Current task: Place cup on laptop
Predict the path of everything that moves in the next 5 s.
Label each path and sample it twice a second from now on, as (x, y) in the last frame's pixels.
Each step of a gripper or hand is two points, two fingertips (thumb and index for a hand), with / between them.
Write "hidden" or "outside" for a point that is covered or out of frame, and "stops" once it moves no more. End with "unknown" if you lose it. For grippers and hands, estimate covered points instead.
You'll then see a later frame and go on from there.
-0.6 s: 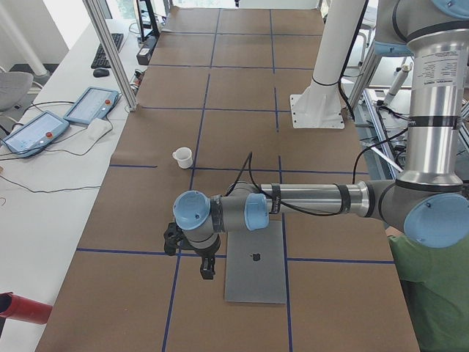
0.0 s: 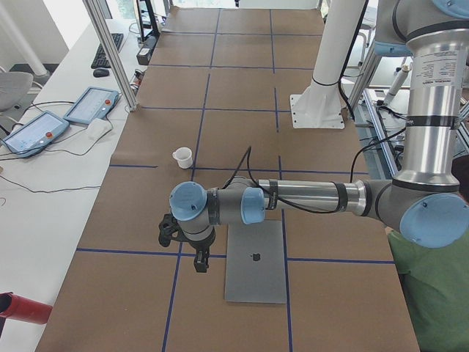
white cup: (183, 158) (183, 158) (183, 158) (183, 158) (183, 158) (183, 158) (183, 158) (183, 158) (182, 159) (180, 162) (195, 181)
human hand on the left: outside outside outside (423, 204)/(418, 197) (423, 204)/(418, 197) (423, 205)/(418, 197) (423, 206)/(418, 198) (423, 207)/(418, 199) (420, 211)/(415, 204) (412, 219)/(409, 213) outside
human hand on the right: outside outside outside (415, 209)/(410, 206) (415, 210)/(410, 206) (415, 210)/(410, 207) (414, 211)/(410, 207) (414, 211)/(409, 207) (412, 212)/(407, 209) (407, 213)/(403, 212) outside
robot's left gripper: (205, 265)/(209, 238) (183, 236)/(192, 210) (174, 180)/(185, 162) (181, 152)/(191, 136) (167, 144)/(176, 129) (167, 154)/(174, 139) (171, 162)/(178, 147) (173, 164)/(179, 153) (169, 158)/(170, 156) (163, 157)/(164, 155) (179, 183)/(180, 180)

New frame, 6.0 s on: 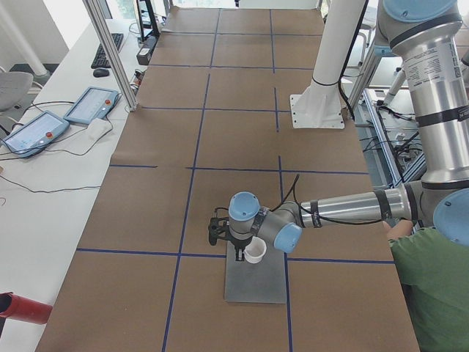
robot's left gripper: (239, 254)/(239, 250) (243, 259)/(243, 255) (244, 261)/(243, 257) (242, 261)/(241, 256) (235, 263)/(236, 241) (216, 261)/(221, 238) (203, 264)/(211, 238) stops

